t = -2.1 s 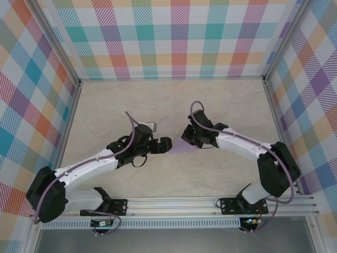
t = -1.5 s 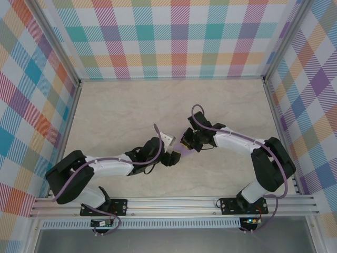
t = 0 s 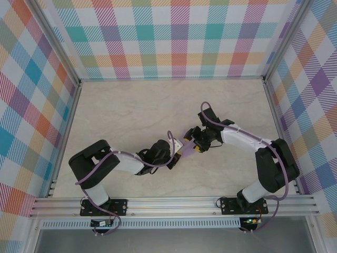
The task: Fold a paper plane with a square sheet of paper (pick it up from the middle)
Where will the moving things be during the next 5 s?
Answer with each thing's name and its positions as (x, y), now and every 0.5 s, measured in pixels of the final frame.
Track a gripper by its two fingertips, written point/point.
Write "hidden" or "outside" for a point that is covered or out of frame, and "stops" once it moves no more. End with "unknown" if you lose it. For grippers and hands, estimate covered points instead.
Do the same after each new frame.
robot's right gripper: (186, 140)/(194, 147) (187, 141)/(195, 146) (185, 145)/(192, 149) (184, 148)/(191, 151) stops

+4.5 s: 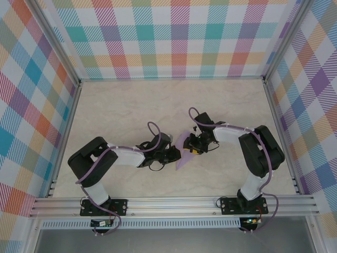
robot's left gripper: (179, 156)/(180, 156) (181, 154)/(182, 154) (181, 155)/(182, 154) (182, 155)/(182, 155) (183, 155)/(183, 155) (179, 151)/(183, 150) (176, 152)/(179, 151) (180, 151)/(180, 151) stops
robot's right gripper: (185, 149)/(191, 151) (185, 149)/(191, 151) (185, 148)/(191, 151) (184, 143)/(192, 145) (183, 143)/(194, 146) (185, 143)/(194, 146) (185, 143)/(194, 146) (187, 144)/(197, 147) (187, 145)/(196, 148) stops

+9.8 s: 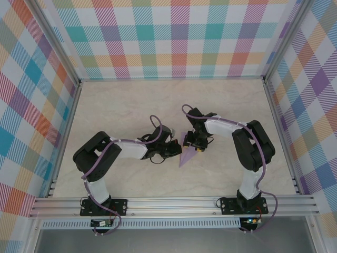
robot's right gripper: (188, 148)/(197, 151) (188, 148)/(197, 151) (188, 148)/(197, 151) (188, 149)/(197, 151) (188, 148)/(197, 151) (188, 148)/(197, 151) (188, 148)/(197, 151) (188, 148)/(197, 151) (188, 148)/(197, 151) (188, 147)/(197, 150) (186, 137)/(193, 139)

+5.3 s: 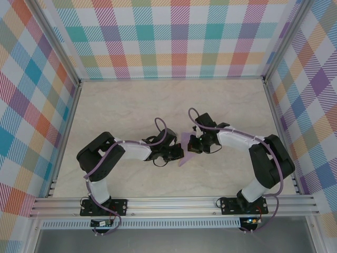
robot's right gripper: (189, 150)/(189, 150) (185, 152)/(185, 152) (186, 151)/(186, 151) (195, 134)/(195, 134) (187, 142)/(187, 142) (188, 144)/(188, 144) (200, 129)/(200, 129) (191, 135)/(191, 135) (186, 147)/(186, 147) stops

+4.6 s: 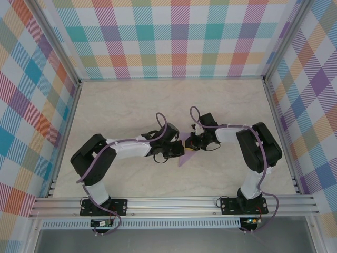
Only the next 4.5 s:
robot's left gripper: (183, 154)/(183, 153) (184, 157)/(184, 157) (183, 162)/(183, 162) (183, 161)/(183, 161) (182, 158)/(183, 158) (183, 162)/(183, 162) (181, 170)/(181, 170) (185, 151)/(185, 151) (183, 157)/(183, 157) (183, 158)/(183, 158)

